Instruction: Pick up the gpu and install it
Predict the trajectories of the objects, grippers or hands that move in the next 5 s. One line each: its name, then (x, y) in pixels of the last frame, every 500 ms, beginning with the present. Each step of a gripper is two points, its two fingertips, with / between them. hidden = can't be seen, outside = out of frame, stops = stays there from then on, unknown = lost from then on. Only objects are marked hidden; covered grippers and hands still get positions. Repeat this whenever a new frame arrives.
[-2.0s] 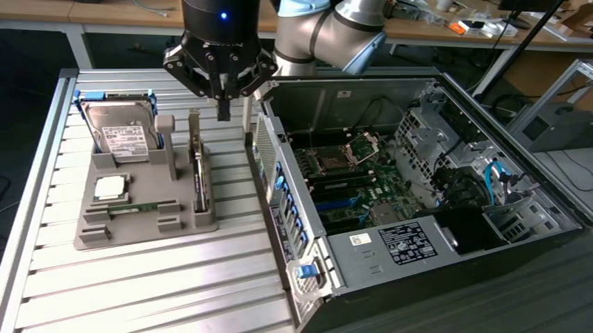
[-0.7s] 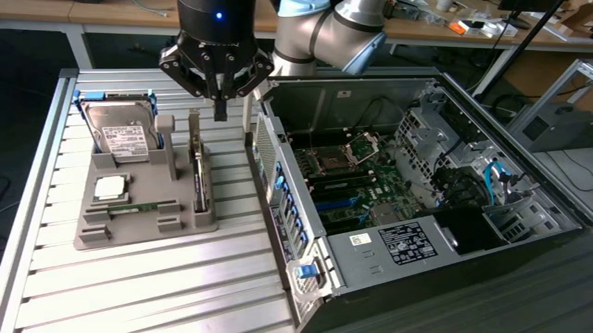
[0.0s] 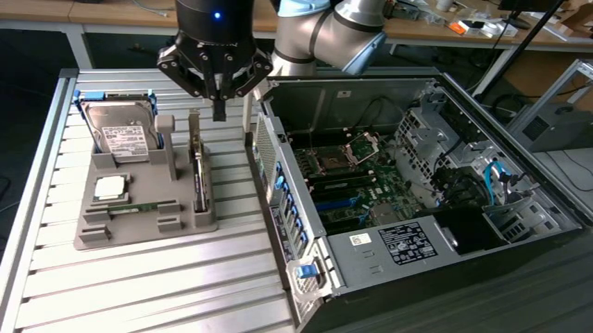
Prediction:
black two-finger gripper: (216, 120)/(222, 120) (215, 120)/(221, 120) (214, 120)/(220, 120) (213, 121)/(219, 121) (212, 121)/(218, 121) (211, 121)/(217, 121) (211, 121)/(217, 121) (208, 121)/(219, 121) (201, 121)/(228, 120) stops

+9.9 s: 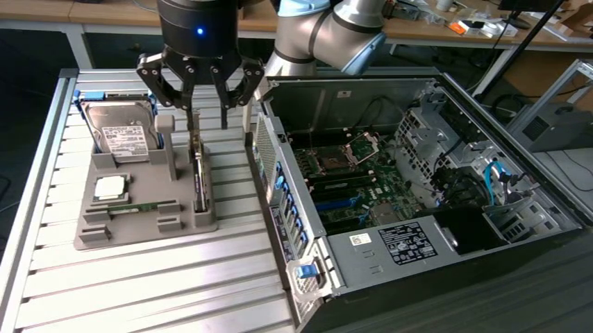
black two-finger gripper: (191, 130)/(224, 129) (190, 131)/(224, 130) (189, 132)/(223, 131) (188, 134)/(223, 133) (188, 136)/(222, 135) (189, 138)/(222, 137) (189, 140)/(222, 138) (189, 141)/(222, 140) stops

